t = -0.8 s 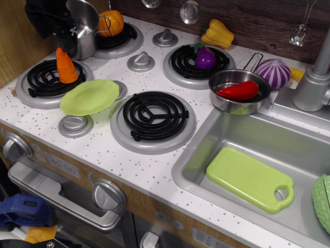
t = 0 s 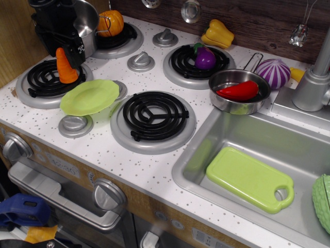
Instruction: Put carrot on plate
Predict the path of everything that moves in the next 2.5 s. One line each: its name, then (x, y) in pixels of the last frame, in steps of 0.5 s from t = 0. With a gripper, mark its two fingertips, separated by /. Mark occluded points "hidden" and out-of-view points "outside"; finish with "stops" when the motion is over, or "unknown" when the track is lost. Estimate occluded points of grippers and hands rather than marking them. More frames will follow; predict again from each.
orange toy carrot: (66, 68) (68, 70) (67, 70) (79, 63) (88, 72) (93, 83)
black robot gripper: (54, 56)/(76, 68) (58, 66)/(72, 73) (57, 66)/(71, 71) (67, 59)/(84, 64) (76, 70)/(94, 74) (79, 77)/(102, 81)

